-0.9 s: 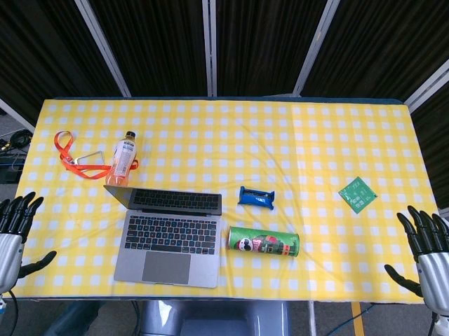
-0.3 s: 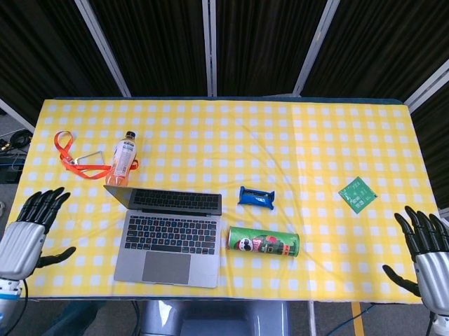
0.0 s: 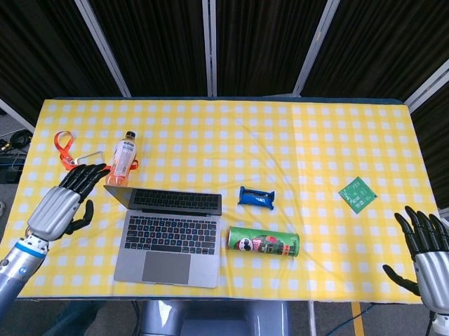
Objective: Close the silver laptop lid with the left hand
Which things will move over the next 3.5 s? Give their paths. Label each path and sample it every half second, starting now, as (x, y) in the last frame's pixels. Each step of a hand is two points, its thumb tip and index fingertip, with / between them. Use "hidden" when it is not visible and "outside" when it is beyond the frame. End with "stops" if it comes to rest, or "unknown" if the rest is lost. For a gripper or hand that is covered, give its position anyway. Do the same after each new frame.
silver laptop: (169, 237) (169, 237) (169, 237) (169, 245) stops
left robot hand: (90, 201)/(109, 171) (114, 190)/(140, 169) (116, 194)/(138, 188) (114, 212)/(136, 210) (114, 236)/(135, 235) (124, 257)/(145, 256) (138, 267)/(157, 267) (141, 266)/(159, 266)
right robot hand: (383, 266)/(395, 213) (386, 263)/(398, 211) (387, 263)/(399, 211) (386, 263)/(399, 211) (386, 264)/(400, 211) (387, 265)/(401, 211) stops

